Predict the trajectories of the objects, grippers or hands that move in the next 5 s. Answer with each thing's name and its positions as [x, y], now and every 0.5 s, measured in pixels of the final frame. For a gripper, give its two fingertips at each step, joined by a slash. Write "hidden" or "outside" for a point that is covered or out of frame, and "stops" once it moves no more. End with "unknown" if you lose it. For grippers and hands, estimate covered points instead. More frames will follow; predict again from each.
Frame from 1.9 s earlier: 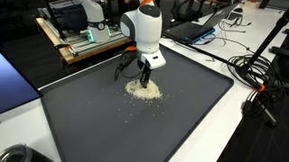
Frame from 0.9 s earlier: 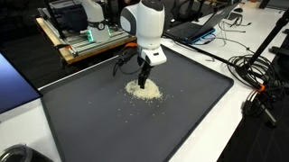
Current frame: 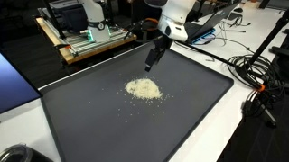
gripper: [147, 71]/[155, 65] [153, 68]/[160, 64] [155, 70]/[163, 67] [158, 76]/[166, 73] [163, 79]/[170, 77] [168, 76]/[177, 75] [161, 73]/[171, 74] [156, 69]/[165, 70] [148, 65]/[159, 66] [142, 62]/[153, 62] [137, 62]/[150, 61]

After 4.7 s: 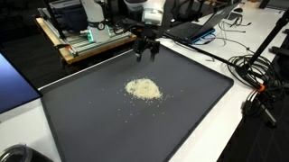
gripper: [140, 62]/[152, 62] [137, 63]/[150, 61] [134, 65]/[148, 61] [133, 66]/[146, 60] [133, 67]/[147, 60] [129, 71]/[143, 62] [121, 72]/[136, 63] [119, 75]/[133, 64] [118, 80]/[133, 68] [121, 85]/[136, 73] [128, 94]/[140, 79]

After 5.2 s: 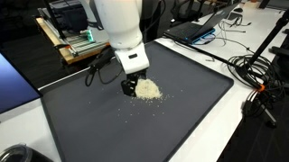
gripper: [133, 96]/[143, 80] [143, 93]/[146, 75] [151, 88]/[148, 70] [158, 84]/[152, 67] [164, 82]/[157, 66] [171, 82]/[163, 67] [173, 86]/[166, 72] [166, 80]/[161, 67] [159, 73]/[156, 62] [152, 67]/[152, 59] [147, 65]/[150, 58]

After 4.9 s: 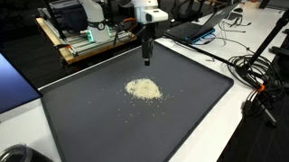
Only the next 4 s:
gripper: [148, 65]/[150, 58] [143, 66]/[148, 60] [142, 67]/[148, 60] [138, 73]/[145, 65] [132, 77]/[140, 68] [131, 76]/[137, 67] [129, 76]/[134, 65] [128, 72]/[132, 61] [128, 66]/[132, 55]

